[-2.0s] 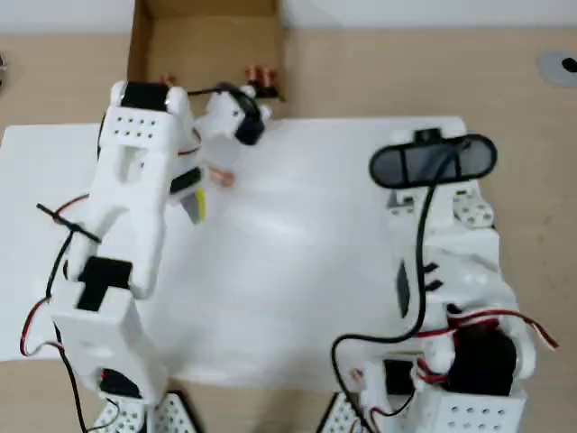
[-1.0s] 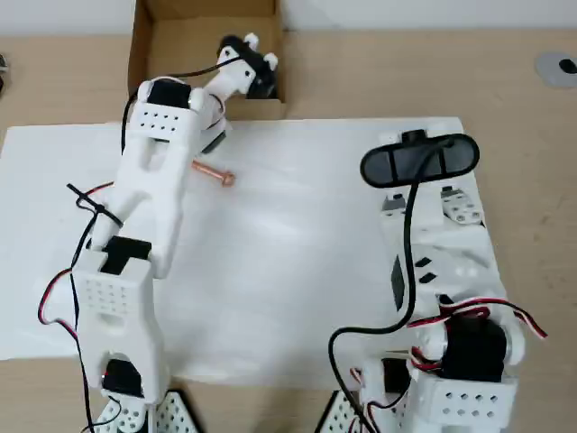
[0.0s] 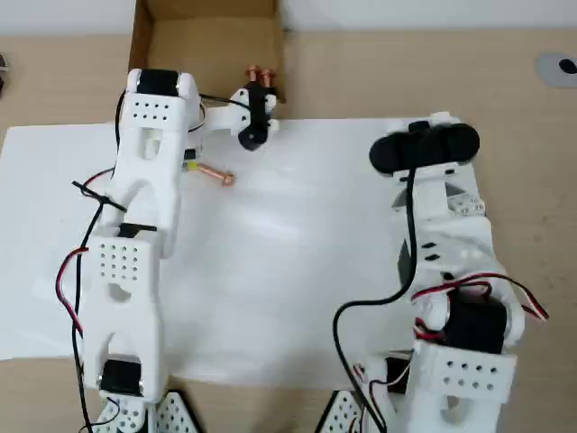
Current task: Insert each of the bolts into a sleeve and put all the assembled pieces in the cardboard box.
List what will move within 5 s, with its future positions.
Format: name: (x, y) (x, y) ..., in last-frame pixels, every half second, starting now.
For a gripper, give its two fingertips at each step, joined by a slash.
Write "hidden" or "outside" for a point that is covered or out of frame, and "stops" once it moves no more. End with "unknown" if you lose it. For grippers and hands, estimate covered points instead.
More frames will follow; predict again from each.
left gripper: (188, 153)/(191, 170) (213, 162)/(215, 185) (212, 164)/(214, 194) (212, 171)/(213, 204) (213, 163)/(215, 190) (227, 138)/(237, 159) (231, 121)/(246, 137) (223, 120)/(228, 141) (220, 155)/(219, 181) (218, 161)/(218, 186) (216, 157)/(218, 181)
right gripper: (405, 187)/(426, 185) (406, 184)/(427, 182) (417, 186)/(438, 184) (419, 189)/(441, 188) (419, 189)/(441, 188) (419, 189)/(441, 188) (419, 189)/(441, 188) (417, 192)/(439, 191) (407, 202)/(429, 201) stops

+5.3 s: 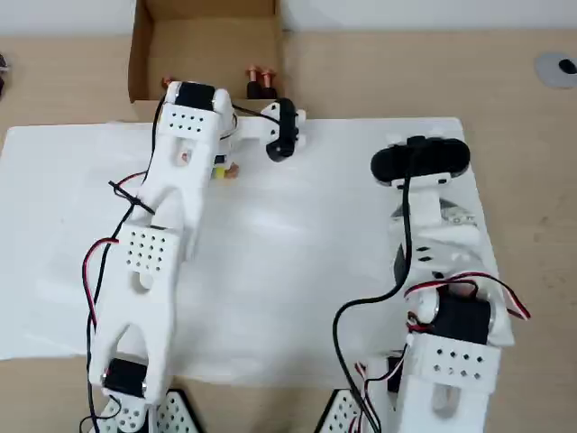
copper bolt: (211, 165) (211, 167) (211, 169) (200, 156) (176, 119) (171, 104) (171, 146) (150, 196) (145, 194) (173, 163) (239, 148)
black sleeve: hidden hidden hidden hidden hidden hidden (404, 107) (405, 127) (378, 159) (323, 182) (301, 194)
white paper sheet: (238, 262) (238, 262) (238, 262) (243, 264) (250, 267) stops
left gripper: (215, 155)/(217, 178) (218, 160)/(219, 178) (220, 164)/(220, 179) (208, 149)/(211, 162) (177, 109)/(187, 115) (164, 93)/(177, 89) (162, 133)/(176, 129) (138, 184)/(153, 178) (129, 184)/(145, 176) (156, 155)/(172, 147) (223, 137)/(241, 131)
right gripper: (405, 205)/(426, 203) (405, 205)/(426, 203) (405, 205)/(426, 203) (405, 205)/(426, 203) (399, 189)/(421, 186) (392, 143)/(413, 141) (393, 116)/(415, 114) (394, 133)/(417, 132) (367, 162)/(390, 158) (314, 184)/(334, 178) (293, 196)/(311, 189)

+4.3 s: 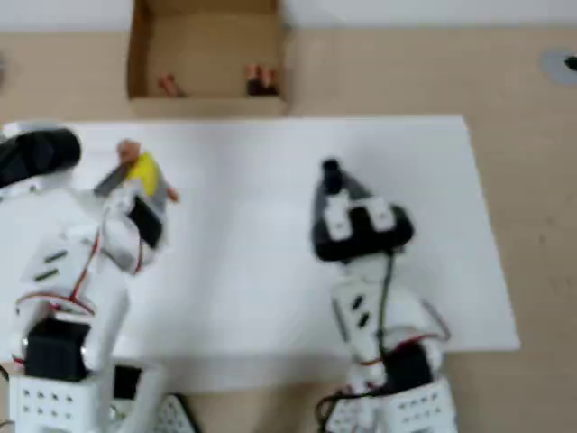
copper bolt: (147, 169) (213, 154) (249, 147) (265, 147) (274, 147) (263, 112) (292, 104) (330, 112) (327, 124) (331, 124) (327, 152)
black sleeve: (332, 177) (310, 189) (301, 194) (300, 195) (304, 188) (318, 176) (329, 169) (330, 168) (329, 168) (330, 168) hidden
left gripper: (129, 161)/(145, 153) (196, 144)/(213, 137) (232, 136)/(251, 130) (248, 134)/(267, 128) (256, 133)/(276, 128) (242, 101)/(268, 94) (272, 91)/(300, 85) (320, 92)/(344, 89) (317, 108)/(339, 107) (323, 108)/(343, 109) (316, 139)/(337, 143)
right gripper: (323, 180)/(343, 173) (302, 191)/(320, 184) (293, 196)/(311, 189) (292, 196)/(311, 189) (295, 190)/(314, 182) (309, 178)/(329, 171) (318, 170)/(339, 163) stops

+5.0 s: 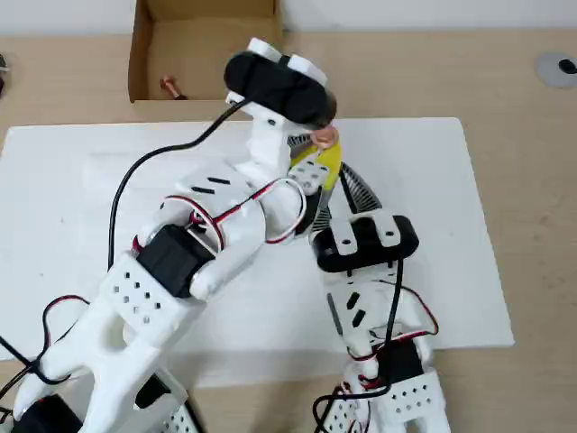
copper bolt: (327, 152) (328, 159) (330, 165) hidden hidden hidden hidden hidden hidden hidden hidden
left gripper: (316, 139)/(337, 143) (306, 147)/(327, 154) (295, 155)/(316, 164) (255, 169)/(275, 176) (197, 186)/(214, 190) (139, 203)/(153, 204) outside outside outside outside outside
right gripper: (319, 170)/(342, 162) (320, 170)/(342, 163) (320, 170)/(342, 163) (319, 162)/(341, 155) (318, 148)/(339, 142) (316, 135)/(337, 129) (294, 112)/(314, 106) (259, 85)/(277, 77) (223, 57)/(240, 48) (237, 53)/(255, 47) (264, 63)/(283, 60)

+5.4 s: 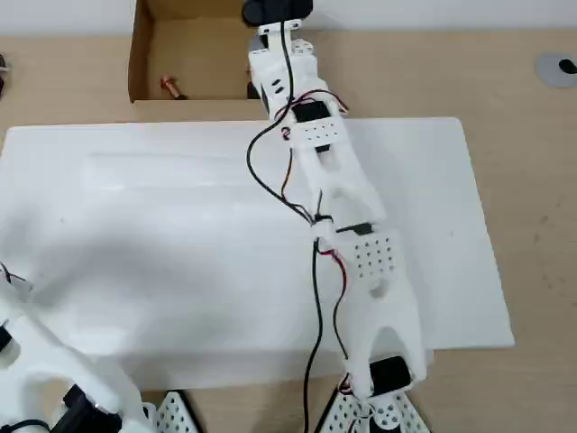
copper bolt with black sleeve: (253, 85) (245, 87) (236, 90) stops
left gripper: outside outside (11, 296)/(23, 289) (14, 295)/(27, 289) (75, 256)/(87, 251) (113, 238)/(125, 235) (137, 230)/(148, 229) (141, 233)/(151, 233) stops
right gripper: (264, 74)/(283, 71) (262, 81)/(283, 78) (260, 88)/(283, 85) (261, 77)/(285, 73) (272, 48)/(297, 44) (381, 34)/(409, 36) outside outside outside outside outside

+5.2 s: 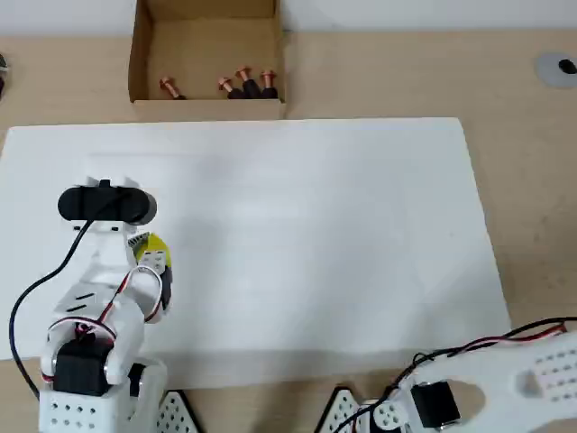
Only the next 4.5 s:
left gripper: (142, 234)/(153, 234) (142, 234)/(153, 234) (145, 236)/(156, 237) (148, 245)/(159, 245) (151, 254)/(162, 253) (155, 255)/(166, 253) (155, 263)/(166, 262) stops
right gripper: outside outside (540, 343)/(550, 359) (487, 286)/(505, 295) (405, 252)/(426, 254) (409, 244)/(430, 248) (393, 247)/(414, 249) stops

